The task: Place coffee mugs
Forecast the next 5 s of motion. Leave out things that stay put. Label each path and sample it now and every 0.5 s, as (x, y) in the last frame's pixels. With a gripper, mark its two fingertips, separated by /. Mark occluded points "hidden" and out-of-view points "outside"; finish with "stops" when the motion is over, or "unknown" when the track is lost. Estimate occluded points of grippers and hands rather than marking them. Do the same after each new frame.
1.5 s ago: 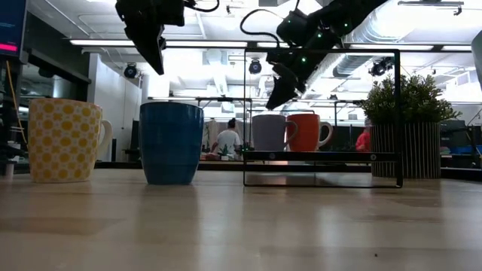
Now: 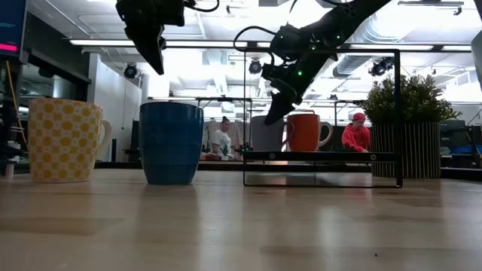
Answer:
robot's left gripper: (162, 74)/(161, 72) (162, 74)/(161, 72) (162, 74)/(161, 72) (161, 74)/(161, 72) (174, 63)/(174, 59) (188, 78)/(187, 75) (187, 102)/(185, 101) (179, 110)/(179, 109) (183, 110)/(183, 108) (182, 111)/(183, 107) (181, 114)/(181, 110)
robot's right gripper: (266, 125)/(268, 125) (262, 121)/(264, 121) (273, 73)/(273, 79) (371, 53)/(367, 61) (408, 12)/(404, 27) (434, 21)/(429, 30) (435, 24)/(431, 33) stops

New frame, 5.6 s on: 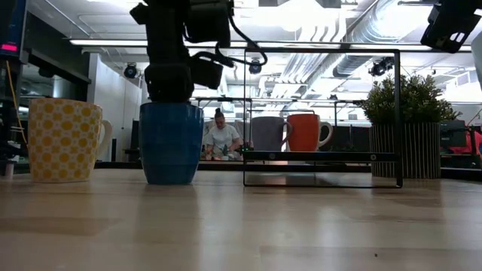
blue mug: (172, 142) (172, 143) (213, 84) (234, 89) (255, 93) (270, 100) (265, 113) (265, 123) (268, 126) stops
robot's left gripper: (178, 143)/(177, 144) (177, 142)/(177, 142) (215, 85)/(215, 85) (240, 97)/(240, 97) (251, 105)/(251, 105) (268, 92)/(268, 92) (260, 111)/(260, 111) (262, 119)/(262, 119) (262, 120)/(263, 120) (262, 120)/(264, 121) (265, 117)/(268, 118)
robot's right gripper: (439, 26)/(434, 35) (439, 26)/(434, 35) (438, 26)/(434, 35) (428, 31)/(424, 39) (423, 32)/(420, 40) (418, 32)/(415, 40) stops

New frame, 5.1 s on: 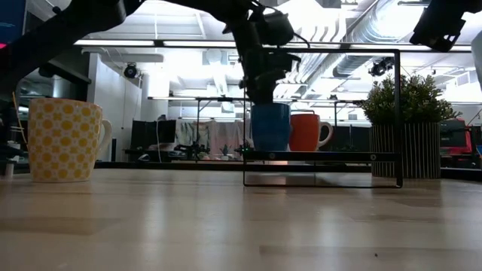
yellow dotted mug: (66, 140) (66, 140) (66, 140) (66, 140) (66, 140) (66, 140) (66, 140) (66, 140) (66, 140) (66, 140) (78, 139)
robot's left gripper: (266, 114)/(269, 115) (265, 93)/(269, 92) (278, 100)/(280, 98) (275, 109)/(277, 108) (274, 109)/(277, 108) (228, 57)/(228, 51) (119, 78)/(114, 74) (73, 94)/(70, 92) (78, 104)/(75, 103) (87, 110)/(86, 111) (87, 118)/(85, 119)
robot's right gripper: (416, 33)/(414, 41) (418, 35)/(415, 42) (418, 36)/(415, 43) (418, 36)/(415, 43) (418, 36)/(415, 43) (420, 39)/(417, 46) (420, 44)/(417, 51) (418, 51)/(415, 57) (418, 51)/(416, 57) (423, 50)/(420, 56) (423, 50)/(420, 57)

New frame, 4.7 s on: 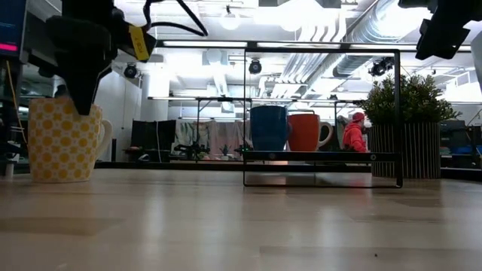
yellow dotted mug: (66, 140) (86, 139) (105, 138) (158, 116) (222, 103) (250, 109) (258, 113) (265, 117) stops
robot's left gripper: (87, 116)/(85, 116) (87, 118)/(85, 119) (95, 120)/(95, 120) (163, 89)/(163, 89) (232, 78)/(232, 78) (259, 87)/(259, 87) (267, 91)/(268, 90) (281, 87)/(283, 86) (285, 75)/(287, 72) (227, 79)/(227, 78) (235, 109)/(235, 109)
robot's right gripper: (423, 50)/(420, 57) (423, 50)/(420, 57) (423, 50)/(420, 57) (420, 47)/(417, 54) (416, 38)/(413, 45) (420, 39)/(417, 47) (420, 39)/(418, 47) (420, 39)/(418, 47) (420, 39)/(417, 47) (422, 40)/(419, 48) (425, 41)/(422, 48)

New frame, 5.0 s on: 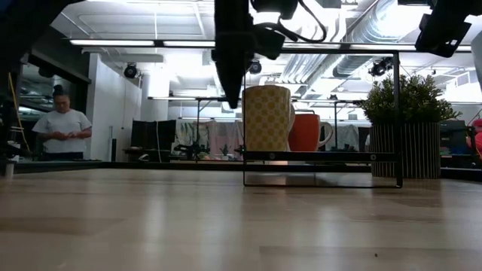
yellow dotted mug: (267, 119) (272, 119) (287, 119) (311, 119) (319, 120) (319, 120) (319, 120) (319, 120) (319, 120) (318, 121) (314, 124)
robot's left gripper: (233, 109)/(233, 109) (240, 110)/(240, 110) (258, 109)/(259, 108) (290, 99)/(292, 98) (254, 67)/(255, 65) (166, 46)/(164, 42) (150, 55)/(149, 51) (164, 65)/(164, 61) stops
robot's right gripper: (425, 41)/(421, 48) (428, 43)/(425, 50) (428, 43)/(425, 50) (426, 44)/(423, 51) outside/(370, 3) outside (307, 36)/(306, 41) (336, 53)/(334, 58) (333, 81)/(331, 85) (325, 95)/(324, 97) (322, 102)/(321, 103)

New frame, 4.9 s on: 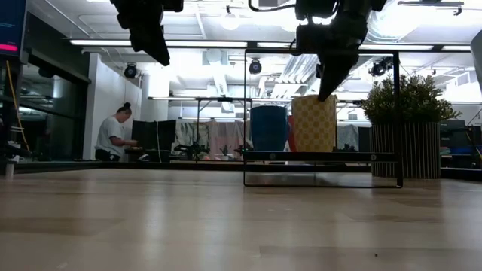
robot's right gripper: (321, 101)/(321, 102) (323, 99)/(323, 101) (313, 99)/(312, 100) (313, 103)/(313, 104) (314, 107)/(314, 108) (321, 107)/(321, 108) (353, 111)/(353, 112) (330, 109)/(330, 110) (324, 110)/(324, 111) (317, 122)/(317, 122) (317, 114)/(317, 115)

